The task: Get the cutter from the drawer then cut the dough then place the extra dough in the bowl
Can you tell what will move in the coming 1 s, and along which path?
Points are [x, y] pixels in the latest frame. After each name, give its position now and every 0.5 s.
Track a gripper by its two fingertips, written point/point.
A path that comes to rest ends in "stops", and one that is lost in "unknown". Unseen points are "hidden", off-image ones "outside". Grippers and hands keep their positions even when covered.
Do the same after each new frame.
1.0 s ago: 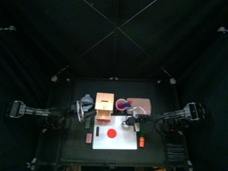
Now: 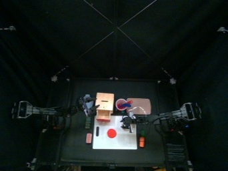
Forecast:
robot's left gripper: [96, 99]/[98, 106] [105, 91]/[106, 95] [106, 87]/[107, 91]
robot's right gripper: [121, 129]/[120, 122] [111, 133]/[110, 129] [104, 133]/[104, 133]

